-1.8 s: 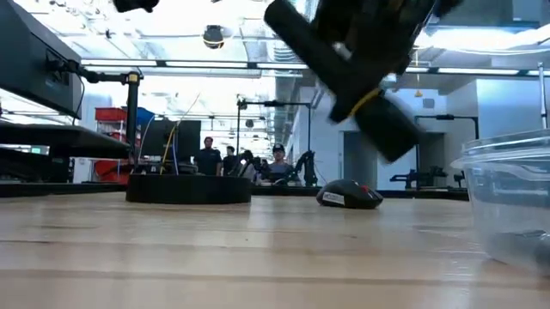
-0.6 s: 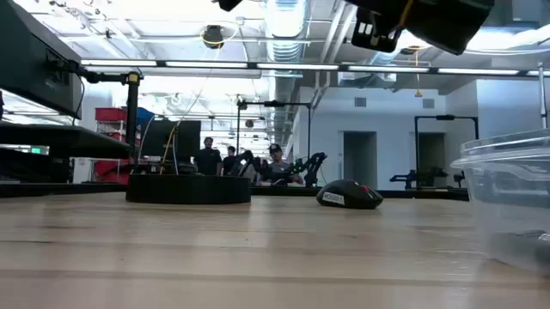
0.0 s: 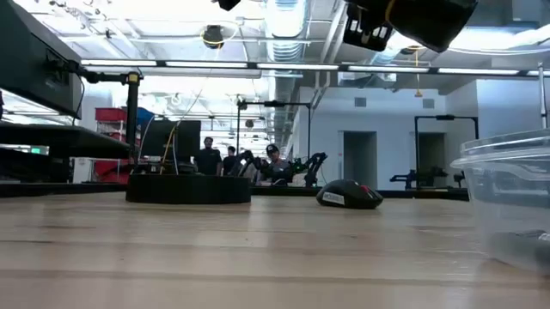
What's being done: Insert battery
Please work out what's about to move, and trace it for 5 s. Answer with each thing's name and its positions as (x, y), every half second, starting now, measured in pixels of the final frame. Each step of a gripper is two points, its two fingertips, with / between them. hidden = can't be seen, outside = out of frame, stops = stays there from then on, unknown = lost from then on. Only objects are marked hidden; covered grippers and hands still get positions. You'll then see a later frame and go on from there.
black flashlight with yellow band: (383, 3) (395, 0) hidden hidden hidden hidden hidden hidden (361, 11) stops
right gripper: (378, 0)/(365, 17) (378, 0)/(371, 7) outside outside outside outside outside outside (375, 0)/(361, 32) stops

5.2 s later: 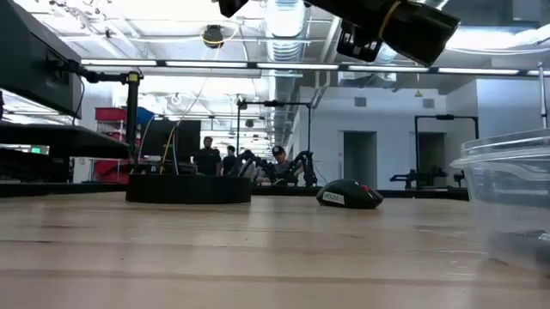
black flashlight with yellow band: (363, 10) hidden hidden hidden hidden (388, 4) (368, 15) (360, 17) (358, 12) (362, 5) (359, 5)
left gripper: (229, 17)/(224, 15) outside outside outside outside (290, 9)/(287, 7) (247, 9)/(243, 7) (267, 13)/(263, 11) (310, 21)/(307, 19) (311, 18)/(308, 16) outside
right gripper: (376, 0)/(361, 31) outside outside outside outside (382, 0)/(375, 16) (380, 0)/(366, 38) (376, 0)/(361, 41) (370, 0)/(359, 33) (366, 0)/(357, 22) (360, 0)/(349, 20)

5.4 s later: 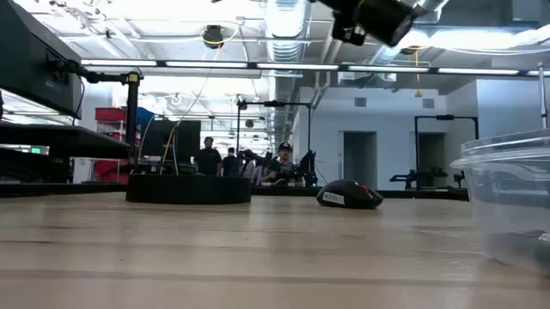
black flashlight with yellow band: (357, 5) (373, 0) (370, 0) (369, 0) (368, 0) (369, 0) hidden hidden hidden hidden (370, 12)
right gripper: (356, 0)/(342, 19) (362, 0)/(351, 2) (357, 0)/(347, 2) (357, 0)/(347, 2) (356, 0)/(345, 1) (356, 0)/(345, 1) outside outside outside outside (368, 7)/(339, 10)

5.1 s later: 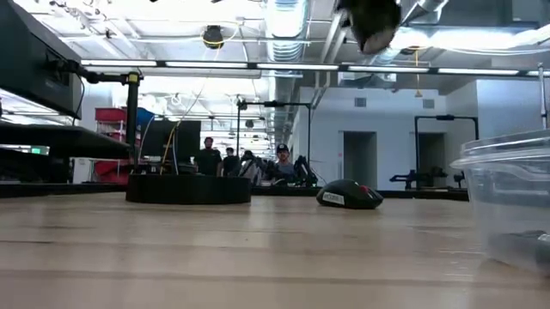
black flashlight with yellow band: (370, 12) (390, 85) (406, 144) (407, 144) (405, 144) (398, 142) stops
black computer mouse: (349, 195) (349, 195) (349, 195) (349, 195) (349, 195) (349, 195) (349, 195) (349, 195) (349, 195) (360, 195) (388, 195)
left gripper: outside outside (241, 10)/(238, 14) (244, 15)/(242, 18) (243, 15)/(241, 19) (240, 18)/(237, 22) (233, 29)/(230, 32) (217, 55)/(213, 58) (175, 53)/(171, 56) (164, 58)/(160, 60) (165, 58)/(161, 60)
right gripper: (368, 7)/(339, 10) (391, 90)/(365, 96) (409, 158)/(387, 166) (409, 162)/(387, 171) (406, 161)/(389, 171) (400, 166)/(408, 179) (391, 164)/(402, 180) (332, 93)/(340, 126) (313, 136)/(326, 150) (320, 176)/(338, 181) (322, 190)/(341, 194)

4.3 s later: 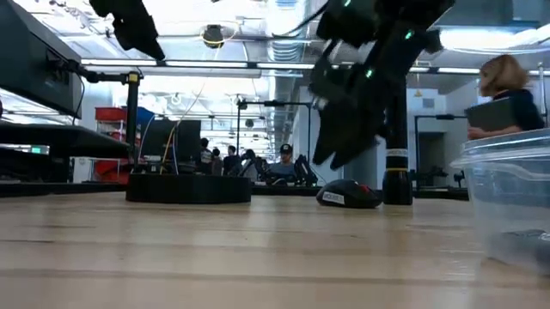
black computer mouse: (349, 195) (376, 195) (407, 196) (407, 196) (404, 196) (378, 196) (352, 197) (346, 197) (333, 197) (321, 197) (321, 198)
left gripper: (164, 58)/(160, 60) (165, 58)/(161, 60) (165, 58)/(161, 60) (165, 58)/(161, 60) (165, 58)/(161, 60) (165, 58)/(161, 60) (165, 58)/(161, 60) (165, 58)/(161, 60) (164, 59)/(160, 61) (163, 60)/(159, 63) (172, 48)/(168, 51)
right gripper: (315, 163)/(333, 168) (327, 196)/(347, 199) (315, 180)/(333, 185) (410, 131)/(431, 135) (405, 163)/(423, 180) (383, 168)/(401, 185) (362, 173)/(378, 191) (342, 113)/(345, 135) (328, 148)/(333, 162) (315, 184)/(321, 189) (306, 95)/(317, 125)

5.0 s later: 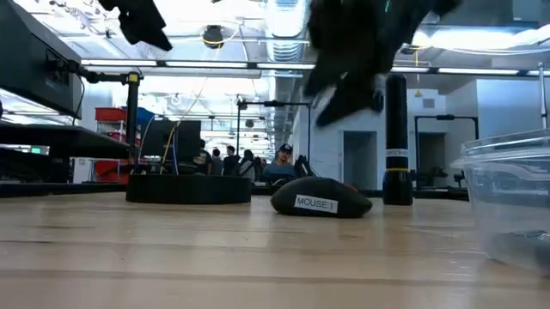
black computer mouse: (321, 198) (321, 198) (321, 198) (313, 198) (315, 190) (324, 179) (327, 176) (320, 154) (288, 180) (290, 193) (294, 193)
left gripper: (172, 48)/(168, 51) (217, 90)/(212, 94) (240, 179)/(235, 181) (272, 182)/(266, 184) (288, 186)/(282, 189) (293, 191)/(288, 194) (291, 191)/(286, 194) (234, 102)/(229, 106) (218, 78)/(214, 82) stops
right gripper: (306, 95)/(317, 125) (371, 99)/(406, 136) (353, 173)/(383, 215) (335, 172)/(364, 213) (321, 161)/(348, 201) (309, 144)/(333, 184) (312, 154)/(336, 181) (331, 123)/(345, 163) (288, 170)/(304, 209) (297, 149)/(314, 179) outside

